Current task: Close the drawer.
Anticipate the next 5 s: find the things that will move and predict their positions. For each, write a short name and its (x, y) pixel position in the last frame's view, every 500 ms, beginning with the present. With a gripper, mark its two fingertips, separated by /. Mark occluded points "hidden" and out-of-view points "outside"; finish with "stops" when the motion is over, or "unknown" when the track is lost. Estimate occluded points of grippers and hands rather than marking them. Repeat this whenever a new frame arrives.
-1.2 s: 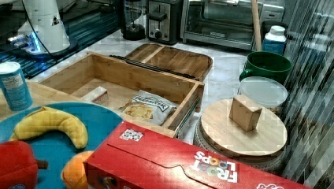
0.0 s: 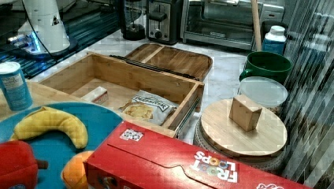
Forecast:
wooden drawer with black handle: (122, 95) (122, 95) (122, 95) (122, 95) (121, 96) (121, 96) (116, 99) (109, 106) (91, 122) (79, 132) (71, 139)
white chip bag: (147, 109) (147, 109) (147, 109) (147, 109) (146, 109) (146, 110) (141, 113) (137, 117) hidden hidden hidden
small white and red box: (94, 98) (94, 98) (94, 98) (93, 98) (93, 98) (92, 99) (87, 102) (82, 105) hidden hidden hidden
black robot gripper: outside outside outside outside outside (142, 65)/(145, 66) (145, 69)/(148, 70) (145, 77)/(148, 78) (129, 91)/(133, 92) (118, 101)/(122, 102) (111, 109)/(115, 110)

